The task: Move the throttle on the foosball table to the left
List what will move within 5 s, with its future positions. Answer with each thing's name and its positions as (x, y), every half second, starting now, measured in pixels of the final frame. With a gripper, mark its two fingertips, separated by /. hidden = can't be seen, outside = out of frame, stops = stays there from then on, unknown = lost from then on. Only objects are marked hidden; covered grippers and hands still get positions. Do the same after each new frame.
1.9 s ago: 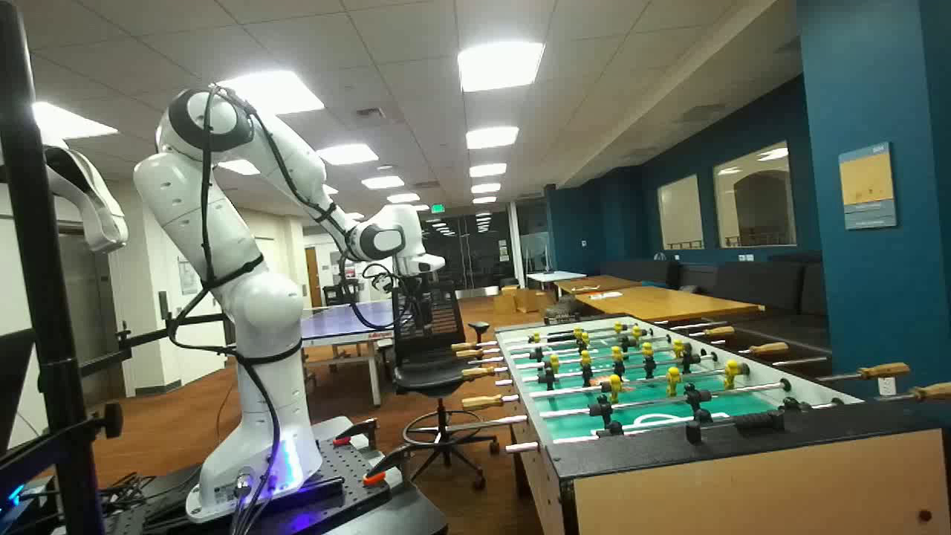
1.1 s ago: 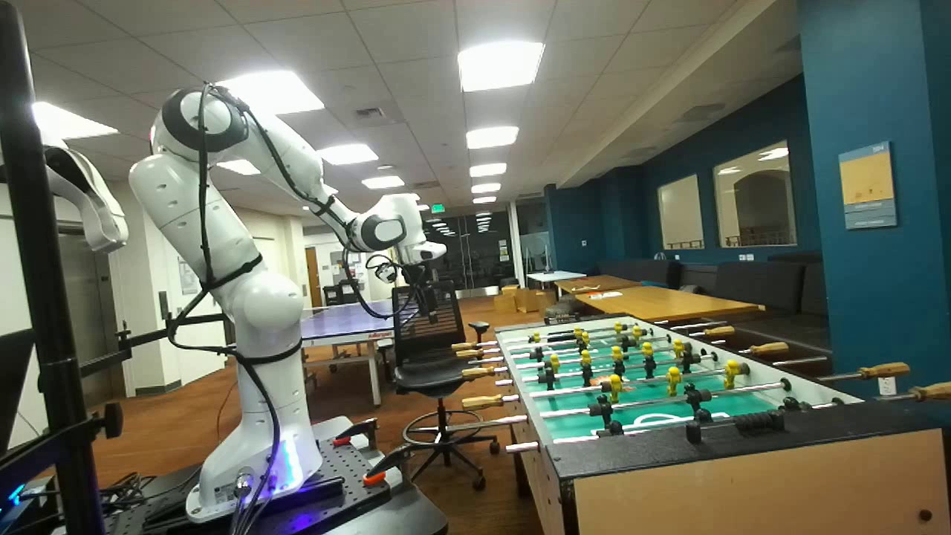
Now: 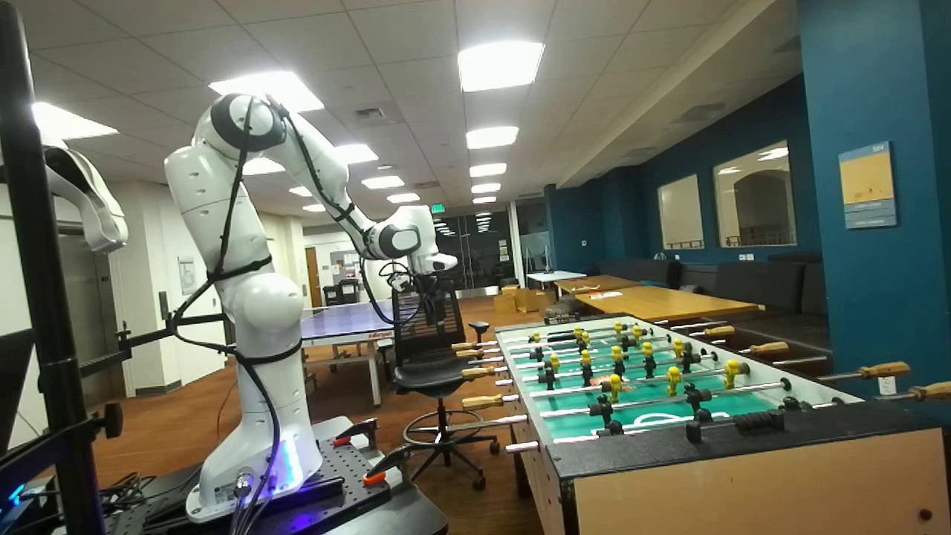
robot gripper: (438, 331)/(443, 324) (455, 330)/(458, 324) (466, 340)/(467, 332) (476, 350)/(476, 341) (477, 362)/(477, 352) (477, 373)/(477, 362) (477, 385)/(477, 373) (478, 395)/(478, 383) (478, 401)/(478, 390) (477, 407)/(477, 397) (477, 410)/(477, 403)

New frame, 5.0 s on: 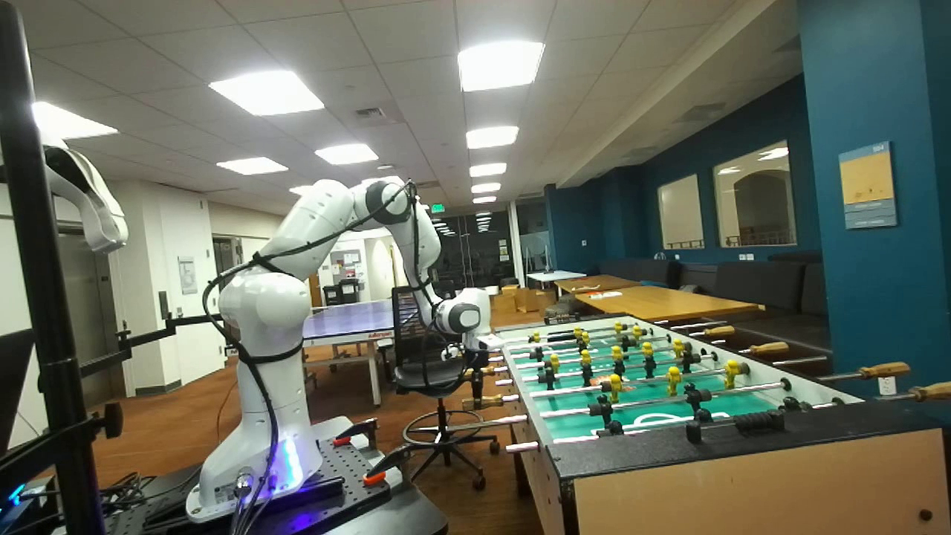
foosball rod with wooden handle: (606, 386) (606, 386) (600, 388) (584, 390) (568, 392) (553, 394) stops
robot gripper: (477, 410)/(477, 403) (477, 410)/(477, 404) (473, 412)/(473, 406) (452, 414)/(453, 408) (432, 416)/(433, 410) (412, 417)/(414, 411) (400, 412)/(404, 403) (390, 404)/(396, 393) (401, 364)/(407, 354) (414, 324)/(420, 317) (429, 301)/(434, 297)

